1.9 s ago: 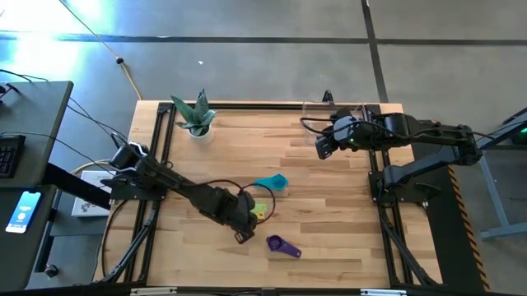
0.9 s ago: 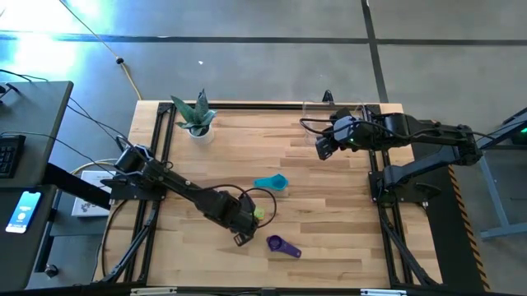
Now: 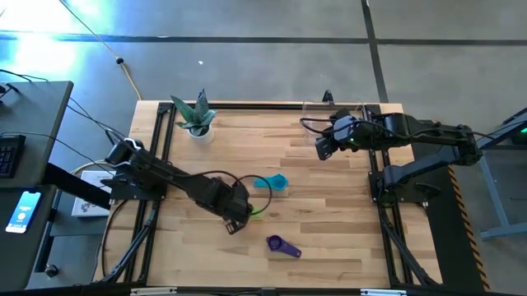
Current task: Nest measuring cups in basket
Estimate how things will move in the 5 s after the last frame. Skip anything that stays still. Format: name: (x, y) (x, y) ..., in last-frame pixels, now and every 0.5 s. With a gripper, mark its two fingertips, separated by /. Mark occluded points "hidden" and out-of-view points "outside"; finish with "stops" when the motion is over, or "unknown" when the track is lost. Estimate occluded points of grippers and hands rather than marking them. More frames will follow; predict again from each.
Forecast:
robot's left gripper: (231, 206)/(233, 209) (220, 179)/(221, 183) (203, 160)/(204, 164) (196, 157)/(197, 161) (195, 157)/(196, 161) stops
robot's right gripper: (316, 139)/(322, 136) (306, 157)/(312, 154) (291, 173)/(298, 173) (278, 186)/(284, 187) (278, 189)/(284, 191) (282, 187)/(288, 189) (282, 181)/(288, 182) (282, 184)/(287, 186) (285, 185)/(286, 186) (288, 181)/(288, 181) (283, 162)/(283, 162)

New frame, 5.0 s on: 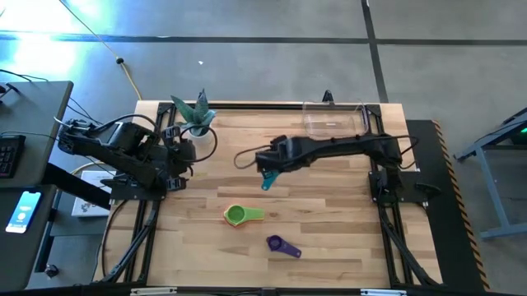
green measuring cup: (242, 215) (242, 215) (242, 215) (242, 215) (242, 215) (242, 215) (242, 215) (248, 215) (254, 214) stops
orange measuring cup: (242, 217) (242, 217) (242, 217) (242, 217) (242, 217) (242, 217) (242, 217) (248, 217) (254, 218) stops
teal measuring cup: (271, 173) (258, 172) (250, 188) (259, 189) (273, 169) (287, 146) (289, 144) (290, 141) (289, 146) (284, 153) (278, 168)
robot's left gripper: (192, 159)/(193, 163) (192, 159)/(193, 163) (190, 167)/(193, 169) (195, 183)/(197, 185) (204, 188)/(206, 189) (210, 198)/(212, 200) (215, 210)/(217, 211) (225, 214)/(227, 215) (239, 217)/(241, 217) (228, 213)/(230, 214) (228, 202)/(229, 203)
robot's right gripper: (283, 162)/(283, 162) (261, 154)/(261, 154) (243, 174)/(243, 174) (249, 178)/(249, 178) (270, 157)/(270, 157) (284, 130)/(284, 130) (286, 127)/(286, 127) (286, 126)/(286, 126) (287, 128)/(287, 128) (282, 136)/(282, 136) (274, 154)/(274, 154)

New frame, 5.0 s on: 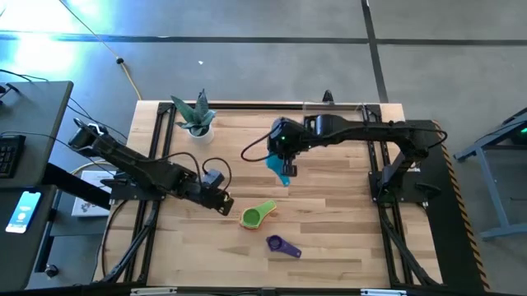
teal measuring cup: (278, 168) (266, 173) (264, 171) (262, 174) (260, 177) (269, 180) (281, 184) (286, 188) (289, 192) stops
robot's right gripper: (274, 154)/(274, 154) (267, 158)/(267, 158) (267, 157)/(267, 157) (259, 162)/(259, 162) (260, 164)/(260, 164) (260, 160)/(260, 160) (276, 168)/(276, 168) (282, 183)/(282, 183) (283, 184)/(283, 182) (286, 184)/(285, 179) (275, 182)/(275, 177)

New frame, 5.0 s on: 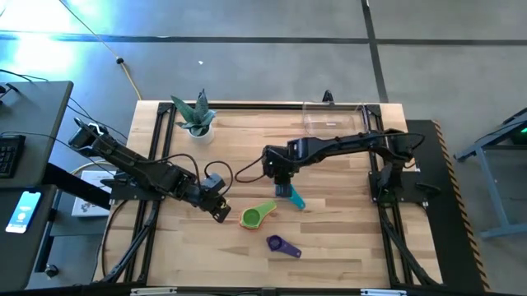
robot's right gripper: (275, 182)/(275, 177) (259, 193)/(259, 187) (262, 199)/(261, 194) (267, 207)/(267, 202) (269, 202)/(269, 197) (282, 181)/(283, 176) (290, 176)/(292, 172) (288, 179)/(289, 175) (286, 182)/(289, 176) (287, 186)/(289, 180) (288, 181)/(288, 181)

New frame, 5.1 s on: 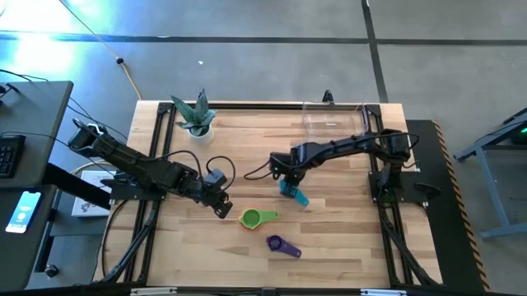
teal measuring cup: (292, 192) (276, 190) (263, 196) (261, 206) (259, 217) stops
robot's left gripper: (228, 202)/(229, 203) (220, 188)/(222, 190) (220, 176)/(221, 177) (220, 171)/(222, 172) (220, 171)/(222, 172) (220, 171)/(222, 172) (220, 171)/(222, 172) (219, 177)/(221, 178) (217, 191)/(218, 193) (215, 196)/(216, 198) (215, 196)/(216, 198)
robot's right gripper: (289, 181)/(289, 181) (275, 177)/(275, 177) (257, 187)/(257, 187) (249, 210)/(249, 210) (249, 212)/(249, 212) (248, 211)/(248, 211) (249, 212)/(247, 209) (261, 204)/(260, 201) (272, 219)/(272, 216) (282, 242)/(283, 239) (289, 246)/(290, 243)

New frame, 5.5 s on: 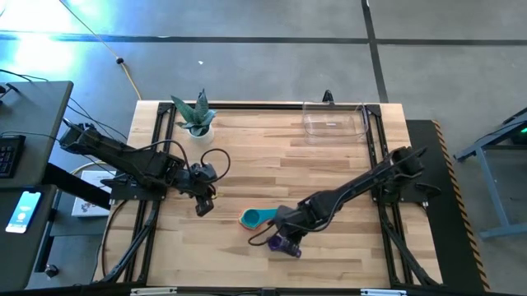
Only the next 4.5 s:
purple measuring cup: (282, 246) (282, 246) (282, 246) (282, 246) (285, 245) (280, 223) (267, 205) (263, 205) (262, 213) (260, 215)
robot's left gripper: (215, 196)/(216, 198) (215, 196)/(216, 197) (216, 196)/(216, 198) (216, 196)/(216, 198) (216, 196)/(216, 198) (216, 195)/(217, 197) (218, 190)/(219, 191) (219, 183)/(221, 184) stops
robot's right gripper: (287, 238)/(288, 235) (278, 235)/(281, 228) (275, 238)/(278, 231) (276, 241)/(279, 235) (279, 240)/(279, 240) (273, 220)/(273, 220) (262, 195)/(262, 195) (254, 200)/(254, 200) (252, 211)/(252, 211) (250, 211)/(250, 211)

